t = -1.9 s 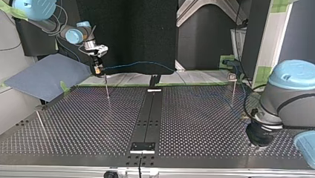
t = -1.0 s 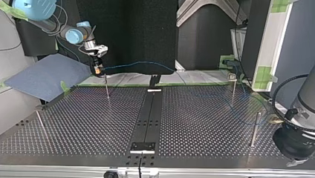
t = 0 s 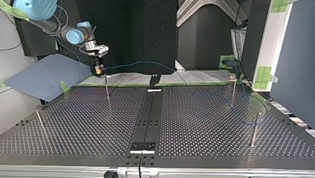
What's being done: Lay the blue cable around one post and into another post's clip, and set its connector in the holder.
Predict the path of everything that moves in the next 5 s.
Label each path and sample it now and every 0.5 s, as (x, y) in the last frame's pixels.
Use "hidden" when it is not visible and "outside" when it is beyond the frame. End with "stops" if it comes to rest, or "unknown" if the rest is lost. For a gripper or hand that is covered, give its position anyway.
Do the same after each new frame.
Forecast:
robot's left gripper: outside outside outside (296, 108) (275, 112) (262, 111) (255, 108) (253, 102) (263, 108) (269, 113) (268, 113)

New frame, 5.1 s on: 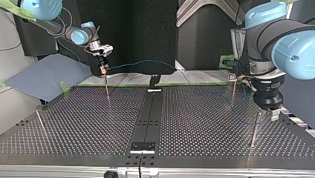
robot's left gripper: (268, 113) (263, 113) (220, 102) (194, 87) (175, 68) (167, 46) (160, 33) (150, 38) (155, 46) (159, 61) (155, 63)

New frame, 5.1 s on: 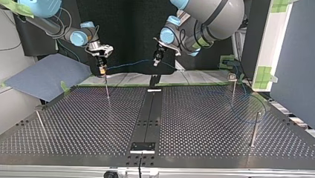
blue cable with connector: (202, 93) (202, 93) (202, 93) (202, 93) (202, 93) (202, 93) (202, 93) (199, 93) (196, 92) (192, 93) (190, 94)
robot's left gripper: (155, 63) (158, 58) (157, 60) (157, 63) (157, 63) (157, 63) (157, 63) (152, 63) (141, 65) (136, 65) (133, 69)
robot's right gripper: (104, 70) (104, 70) (104, 70) (104, 70) (104, 70) (104, 70) (104, 70) (102, 70) (95, 70) (87, 72) (83, 75)

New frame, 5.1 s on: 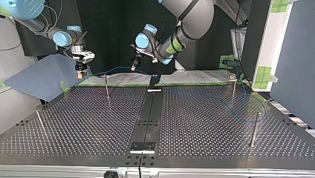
robot's left gripper: (132, 69) (133, 70) (132, 71) (132, 72) (132, 75) (133, 78) (132, 80) (132, 80) (130, 75) (127, 68) (123, 67)
robot's right gripper: (82, 75) (78, 75) stops

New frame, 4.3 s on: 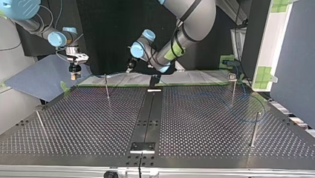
robot's left gripper: (128, 70) (124, 68) (123, 62) (125, 66) (129, 67) (129, 67) (130, 68) (131, 67) (126, 58) (131, 65) (144, 73)

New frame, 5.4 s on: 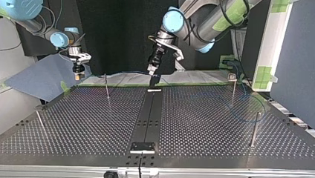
blue cable with connector: (188, 94) (188, 94) (188, 94) (188, 94) (188, 94) (188, 94) (186, 95) (184, 95) (178, 95) (171, 93) (165, 91)
robot's left gripper: (150, 72) (155, 65) (162, 57) (169, 47) (175, 38) (170, 49) (177, 46) (178, 45) stops
robot's right gripper: (80, 77) (81, 77) (82, 77) (82, 77) (83, 78) (83, 78) (76, 79) (72, 84) (67, 93) (57, 100) (52, 101)

